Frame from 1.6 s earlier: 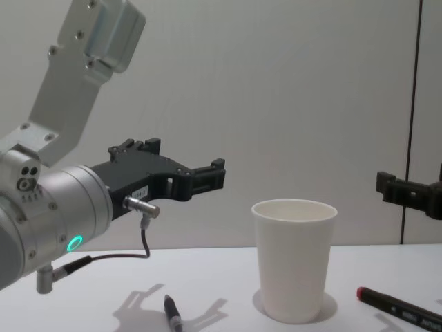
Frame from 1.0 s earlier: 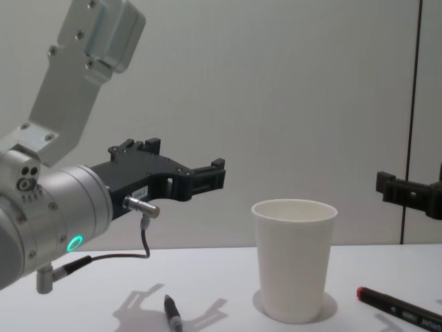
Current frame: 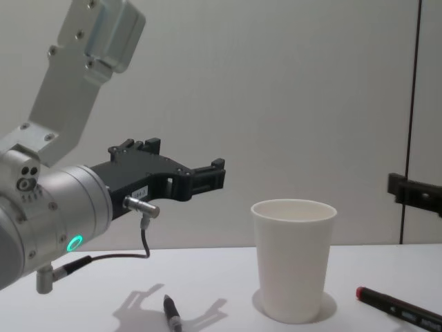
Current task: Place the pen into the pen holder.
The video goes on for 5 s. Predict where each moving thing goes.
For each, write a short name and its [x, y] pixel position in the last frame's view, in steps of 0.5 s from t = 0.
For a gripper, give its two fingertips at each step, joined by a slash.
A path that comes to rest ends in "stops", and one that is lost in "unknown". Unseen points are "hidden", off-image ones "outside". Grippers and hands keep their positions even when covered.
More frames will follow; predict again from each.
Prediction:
right gripper: [394, 183]/[441, 174] [414, 209]/[441, 198] [434, 234]/[441, 223] [421, 277]/[441, 262] [408, 298]/[441, 282] [399, 309]/[441, 292] [391, 316]/[441, 296] [386, 319]/[437, 298] [386, 319]/[433, 299] [389, 318]/[431, 300] [396, 315]/[430, 301]

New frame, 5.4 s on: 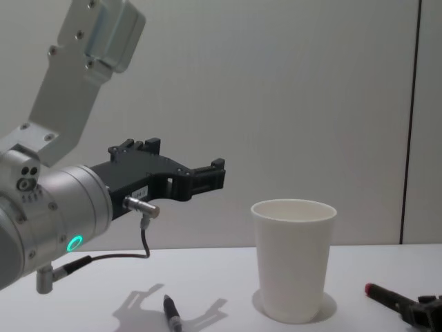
black marker with red ends: [415, 312] [416, 313] [411, 284] [402, 230] [386, 155] [354, 80] [321, 64] [304, 90] [286, 117] [275, 140] [274, 152]
right gripper: [406, 312]/[424, 304] [407, 312]/[422, 304] [400, 281]/[415, 274] [387, 221]/[403, 216] [367, 140]/[384, 136] [337, 65]/[354, 61] [307, 48]/[324, 45] [289, 75]/[305, 72] [270, 105]/[286, 99] [259, 128]/[275, 122] [257, 140]/[272, 134]

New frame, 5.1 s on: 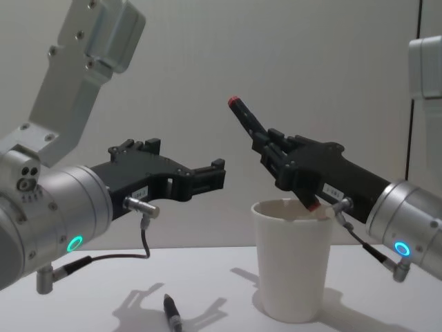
black marker with red ends: [274, 154] [272, 213] [278, 241] [283, 242] stops
left gripper: [154, 145]/[219, 165] [154, 145]/[219, 165] [154, 145]/[219, 165] [154, 145]/[219, 165] [154, 145]/[219, 165] [154, 145]/[219, 165] [154, 145]/[219, 165] [154, 145]/[219, 165] [153, 145]/[219, 165] [144, 155]/[212, 175] [133, 167]/[204, 187]
right gripper: [257, 142]/[272, 136] [247, 147]/[280, 136] [255, 141]/[300, 129] [279, 129]/[331, 119] [317, 124]/[371, 117] [338, 142]/[395, 136] [370, 170]/[430, 162] [381, 180]/[440, 171] stops

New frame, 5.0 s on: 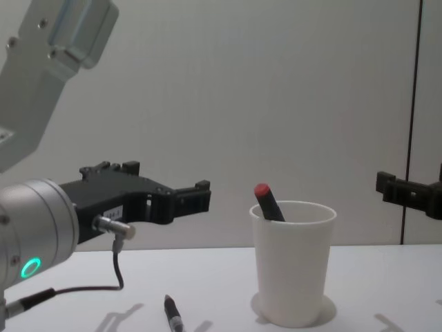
black pen with silver tip: [178, 328] [178, 328] [178, 328] [178, 328] [178, 328] [178, 328] [178, 328] [179, 328] [186, 328] [194, 330] [188, 316]
left gripper: [133, 167]/[204, 187] [145, 204]/[218, 222] [154, 239]/[227, 256] [159, 272]/[232, 288] [153, 294]/[226, 311] [153, 306]/[227, 324] [155, 316]/[227, 331] [161, 318]/[223, 331] [175, 322]/[210, 329] [182, 325]/[202, 329] [178, 311]/[194, 314]

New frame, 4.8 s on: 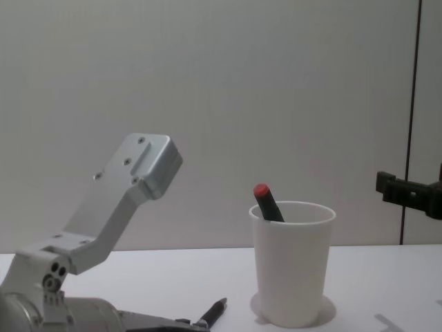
black pen with silver tip: [195, 330] [178, 295] [145, 233] [144, 176] [181, 142] [237, 127] [298, 127] [331, 131] [341, 133] [347, 134] [347, 134]
left gripper: [184, 325]/[200, 329] [169, 290]/[186, 293] [137, 225]/[153, 229] [135, 165]/[152, 168] [172, 131]/[189, 135] [228, 116]/[245, 121] [287, 117]/[305, 123] [320, 120]/[338, 127] [330, 122]/[348, 129] [336, 123]/[353, 130] [336, 123]/[354, 130]
right gripper: [383, 181]/[441, 172] [383, 181]/[441, 172] [383, 181]/[441, 172] [383, 181]/[441, 172] [383, 181]/[441, 172] [383, 181]/[441, 172] [383, 181]/[441, 172] [382, 181]/[441, 172] [396, 169]/[441, 167] [413, 154]/[441, 162] [429, 139]/[441, 165]

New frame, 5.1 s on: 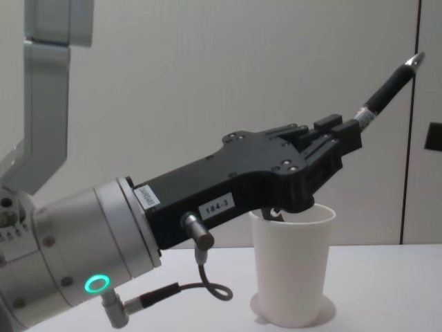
right gripper: [432, 136]/[441, 165] [434, 107]/[441, 152] [417, 86]/[435, 139] [391, 82]/[413, 139] [362, 83]/[384, 147] [345, 80]/[365, 150] [334, 70]/[352, 146] [343, 58]/[363, 136] [355, 46]/[372, 124] [358, 46]/[377, 122] [358, 48]/[377, 119]

